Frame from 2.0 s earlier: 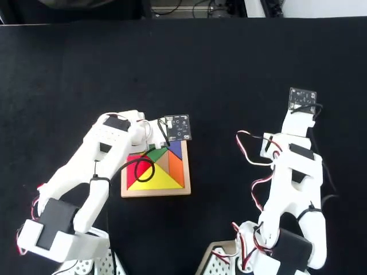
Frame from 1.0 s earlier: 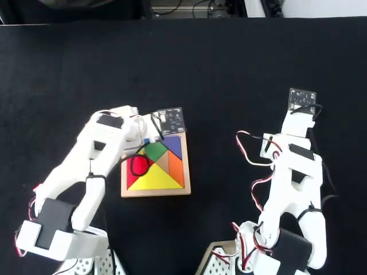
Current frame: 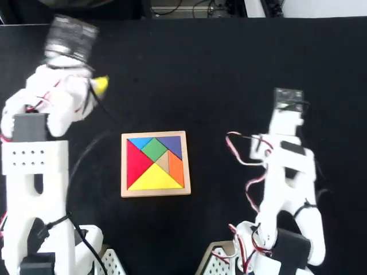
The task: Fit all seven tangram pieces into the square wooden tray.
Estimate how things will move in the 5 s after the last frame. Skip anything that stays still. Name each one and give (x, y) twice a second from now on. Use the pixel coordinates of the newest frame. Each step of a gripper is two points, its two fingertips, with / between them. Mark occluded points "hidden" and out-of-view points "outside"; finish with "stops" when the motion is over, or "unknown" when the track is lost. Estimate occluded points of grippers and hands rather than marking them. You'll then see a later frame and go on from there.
left gripper: (77, 79)/(108, 77) (43, 56)/(90, 52) (8, 54)/(52, 41) (0, 52)/(29, 34) (0, 105)/(34, 85) (3, 141)/(48, 126) (17, 141)/(77, 141) (29, 114)/(101, 118) (47, 113)/(124, 124) (53, 138)/(127, 144) (59, 162)/(130, 163)
right gripper: (267, 144)/(273, 146) (271, 94)/(278, 94) (274, 59)/(283, 59) (303, 39)/(313, 39) (301, 131)/(313, 131) (321, 222)/(330, 222) (319, 209)/(337, 211) (285, 135)/(337, 145) (245, 94)/(302, 103) (247, 122)/(284, 129) (249, 151)/(267, 154)

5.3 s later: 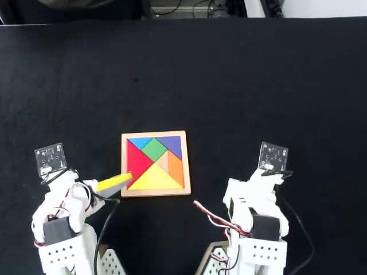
left gripper: (62, 176)/(132, 175) (63, 179)/(88, 180) (69, 179)/(75, 179) stops

